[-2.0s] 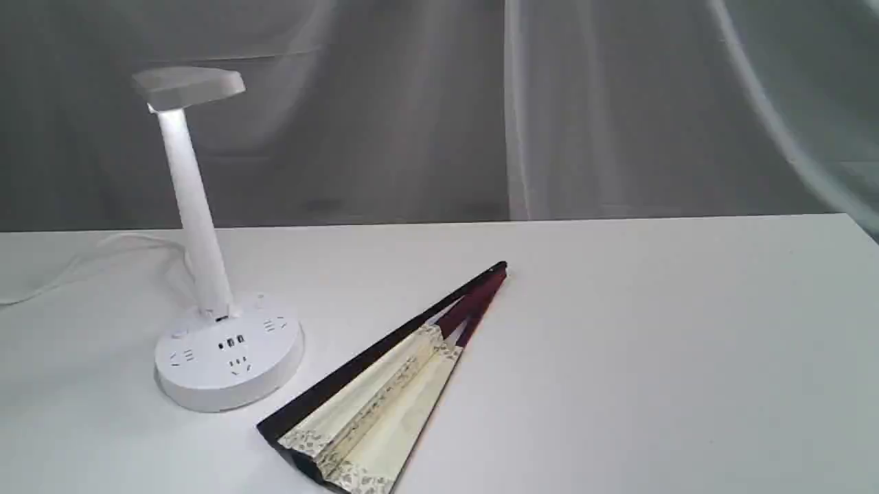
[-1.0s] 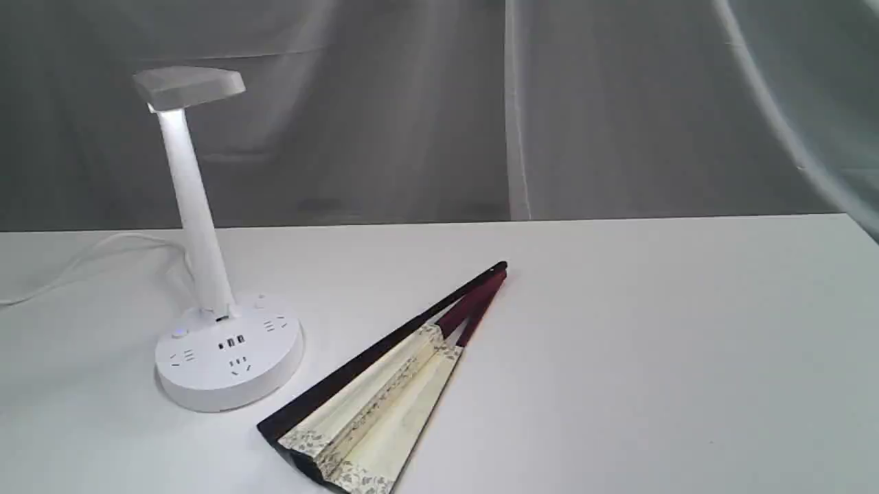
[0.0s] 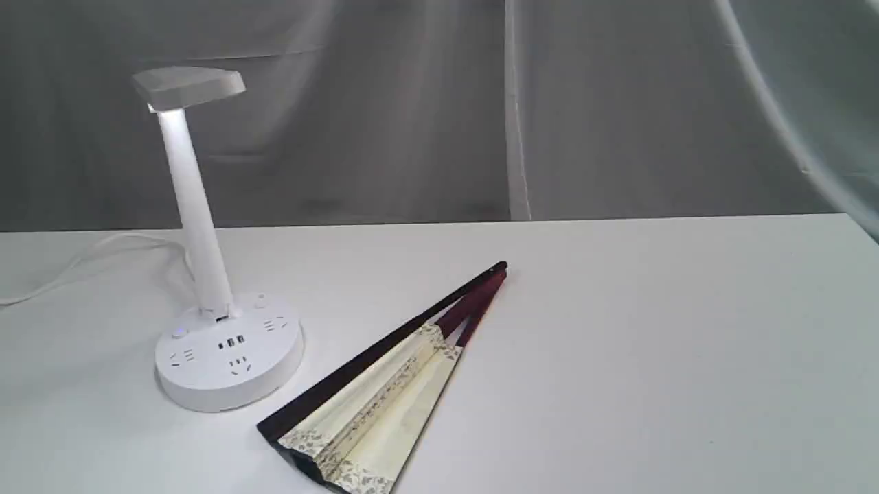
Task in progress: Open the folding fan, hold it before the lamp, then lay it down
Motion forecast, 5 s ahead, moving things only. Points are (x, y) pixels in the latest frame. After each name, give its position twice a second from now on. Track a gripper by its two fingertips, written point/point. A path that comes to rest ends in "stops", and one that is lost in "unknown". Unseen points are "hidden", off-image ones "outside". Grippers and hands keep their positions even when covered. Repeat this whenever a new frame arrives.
robot's left gripper: outside outside (40, 369)/(61, 369) (146, 403)/(146, 403) (213, 433)/(214, 433) (226, 446)/(233, 446) (243, 452)/(249, 453) (237, 463)/(244, 463) stops
robot's right gripper: outside outside (780, 276)/(812, 281) (664, 294)/(689, 296) (574, 295)/(596, 292) (522, 326)/(558, 314) (451, 290)/(467, 259) (433, 318)/(446, 285) (446, 337)/(462, 290) (458, 339)/(470, 291) (446, 321)/(445, 275)

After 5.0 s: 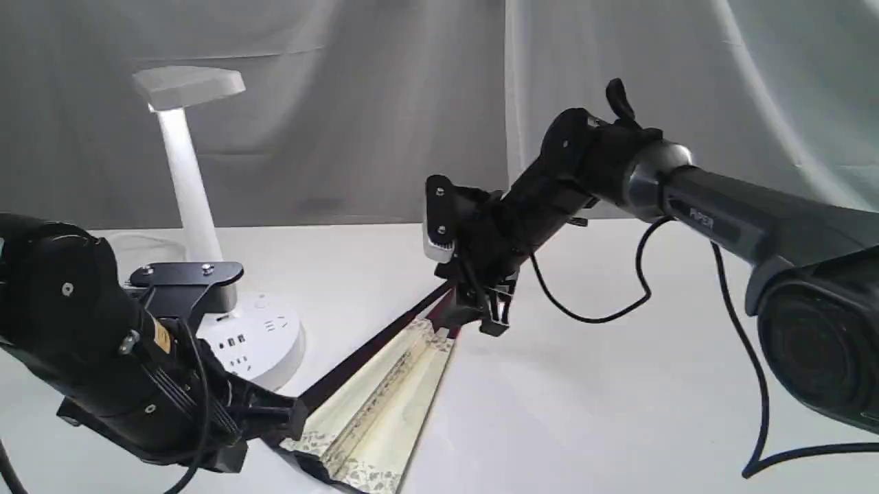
folding paper fan: (380, 387) (380, 387) (380, 387) (380, 387) (380, 388) (379, 392) (404, 407) (448, 428) (466, 433) stops
robot's left gripper: (237, 462)/(244, 462) (238, 461)/(245, 461) (269, 442)/(280, 443) (288, 445)/(329, 452) (318, 429)/(354, 441) (300, 429)/(330, 451) (304, 438)/(316, 476) (336, 444)/(335, 487) (359, 384)/(367, 444) (346, 383)/(377, 436) (355, 411)/(396, 456)
robot's right gripper: (446, 321)/(445, 275) (457, 334)/(445, 285) (481, 341)/(471, 294) (498, 315)/(523, 295) (537, 292)/(556, 289) (545, 254)/(570, 249) (582, 266)/(613, 257) (581, 332)/(605, 319) (511, 340)/(538, 329) (498, 374)/(524, 363) (498, 406)/(520, 396)

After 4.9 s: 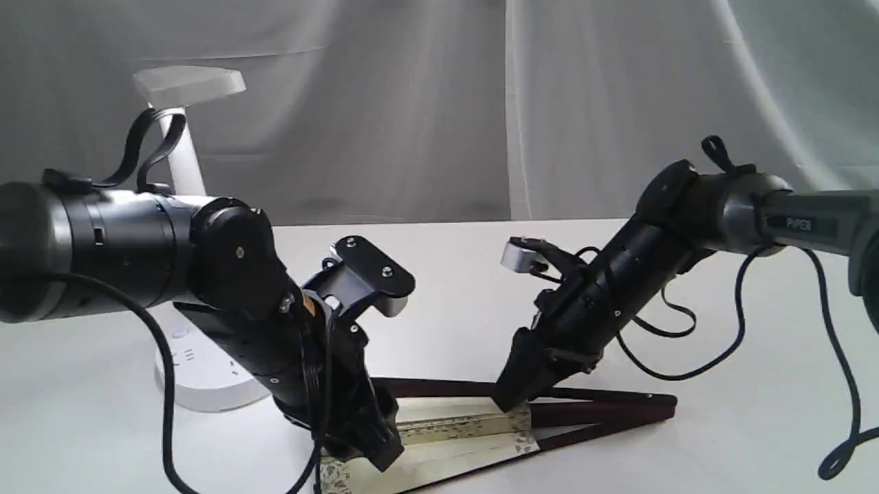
folding paper fan: (471, 432) (472, 432) (472, 432) (472, 432) (464, 410) (475, 364) (507, 331) (523, 304) (515, 278) (505, 261) (501, 252)
robot's left gripper: (354, 409)/(393, 455) (351, 424)/(392, 469) (350, 425)/(392, 470) (350, 425)/(392, 470) (350, 425)/(392, 470) (349, 416)/(393, 458) (356, 423)/(405, 459) (390, 418)/(442, 440) (380, 391)/(381, 391) (265, 345)/(265, 346) (240, 339)/(240, 340)
robot's right gripper: (497, 403)/(520, 393) (510, 395)/(525, 389) (508, 386)/(525, 381) (503, 396)/(523, 394) (502, 394)/(510, 394) (505, 368)/(511, 368) (543, 325)/(547, 325) (560, 295)/(564, 296) (546, 284)/(549, 286) (538, 267)/(541, 270) (533, 254)/(536, 257)

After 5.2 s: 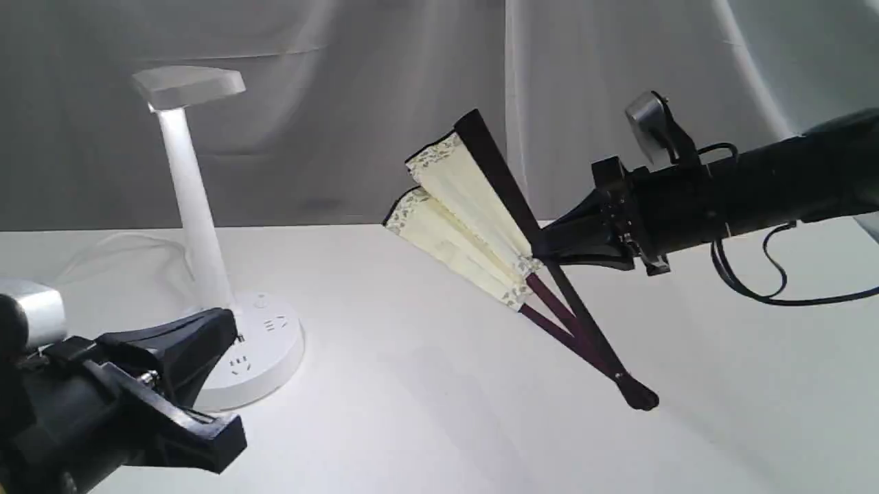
folding paper fan: (500, 248) (493, 233) (493, 233) (476, 262) (458, 291) (450, 290) (446, 280) (439, 284) (431, 291) (440, 303) (465, 314)
robot's left gripper: (236, 325)/(236, 325) (289, 360)/(311, 330) (395, 307)/(401, 258) (399, 319)/(400, 270) (402, 312)/(398, 261) (402, 315)/(399, 265) (396, 308)/(391, 258) (380, 286)/(372, 237) (378, 268)/(377, 262) (392, 277)/(391, 275) (407, 290)/(407, 288)
robot's right gripper: (533, 253)/(536, 257) (529, 240)/(532, 244) (529, 240)/(532, 244) (528, 284)/(531, 287) (503, 306)/(506, 310) (475, 307)/(477, 311) (483, 286)/(486, 291) (465, 301)/(468, 305) (465, 310)/(468, 314) (460, 294)/(472, 315) (463, 275)/(477, 299)

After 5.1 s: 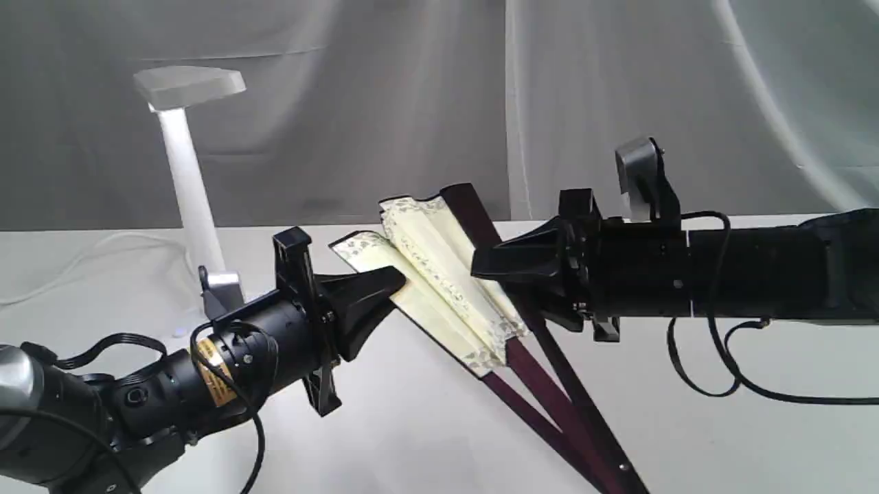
folding paper fan: (470, 316) (495, 323) (510, 328) (509, 328) (516, 320) (533, 310) (538, 300) (523, 296) (510, 291) (497, 283) (475, 276)
robot's left gripper: (408, 291)/(408, 289) (411, 295)/(411, 292) (423, 310)/(422, 309) (420, 319)/(420, 317) (415, 321)/(415, 320) (418, 326)/(418, 324) (415, 306)/(416, 304) (383, 331)/(383, 329) (365, 345)/(365, 343) (355, 328)/(355, 326) (320, 342)/(320, 340)
robot's right gripper: (465, 267)/(479, 291) (479, 269)/(490, 285) (482, 268)/(498, 288) (489, 272)/(493, 278) (500, 269)/(505, 275) (553, 247)/(557, 253) (586, 232)/(590, 238) (593, 228)/(596, 235) (596, 226)/(599, 233) (632, 210)/(634, 218) (632, 210)/(634, 218)

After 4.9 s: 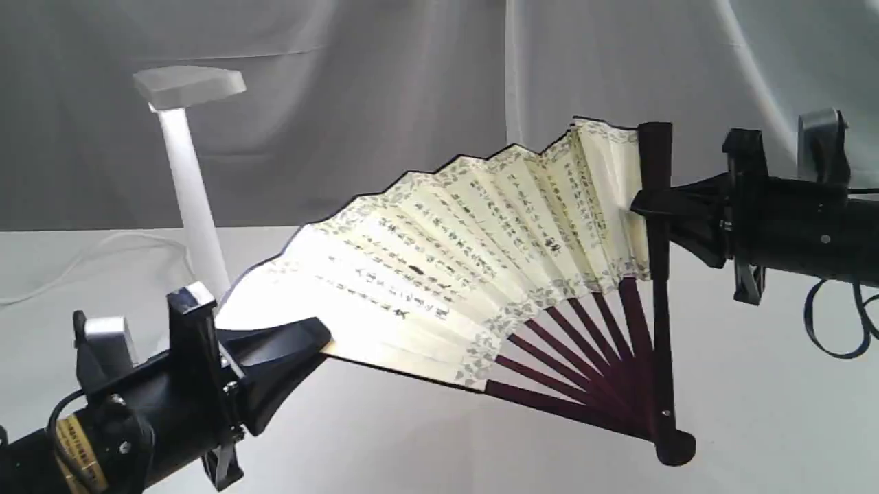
folding paper fan: (483, 277) (444, 269) (441, 268) (453, 275) (463, 282) (466, 288) (443, 302) (418, 297) (403, 279) (395, 262) (409, 255)
robot's left gripper: (329, 341)/(329, 339) (281, 328)/(281, 326) (274, 329)/(274, 320) (260, 319)/(258, 280) (244, 335)/(247, 293) (281, 334)/(283, 319) (269, 327)/(269, 325) (208, 363)/(208, 360) (163, 383)/(162, 380) (155, 382)/(155, 380) (155, 380)/(155, 378)
robot's right gripper: (632, 210)/(634, 218) (629, 205)/(630, 214) (624, 202)/(625, 210) (614, 207)/(615, 214) (597, 214)/(598, 220) (596, 220)/(597, 226) (596, 221)/(597, 227) (596, 219)/(597, 225) (613, 210)/(614, 216) (678, 194)/(678, 201) (690, 196)/(690, 203)

